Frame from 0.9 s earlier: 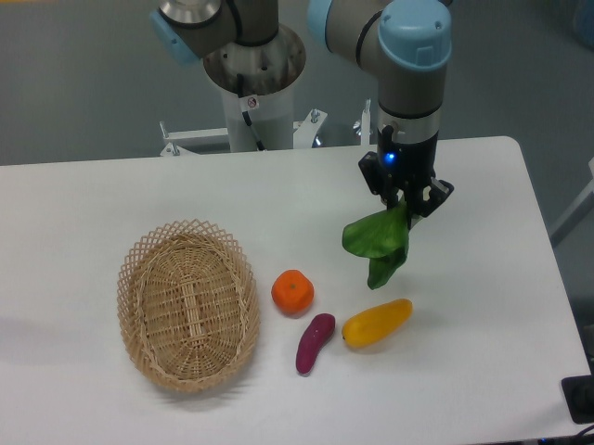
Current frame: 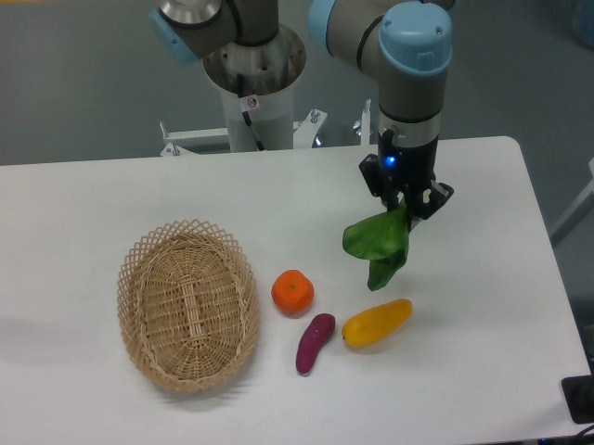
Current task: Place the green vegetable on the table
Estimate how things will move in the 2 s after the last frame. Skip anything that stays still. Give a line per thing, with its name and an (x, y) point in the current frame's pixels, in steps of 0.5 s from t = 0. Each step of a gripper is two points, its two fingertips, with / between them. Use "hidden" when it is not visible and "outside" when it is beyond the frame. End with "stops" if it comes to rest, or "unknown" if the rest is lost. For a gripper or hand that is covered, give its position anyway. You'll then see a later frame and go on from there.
green leafy vegetable: (382, 242) (409, 268) (436, 284) (450, 286) (455, 296)
gripper: (412, 226)/(392, 216) (431, 245)/(411, 236) (466, 271)/(448, 262) (479, 266)/(461, 258) (491, 270)/(444, 250)

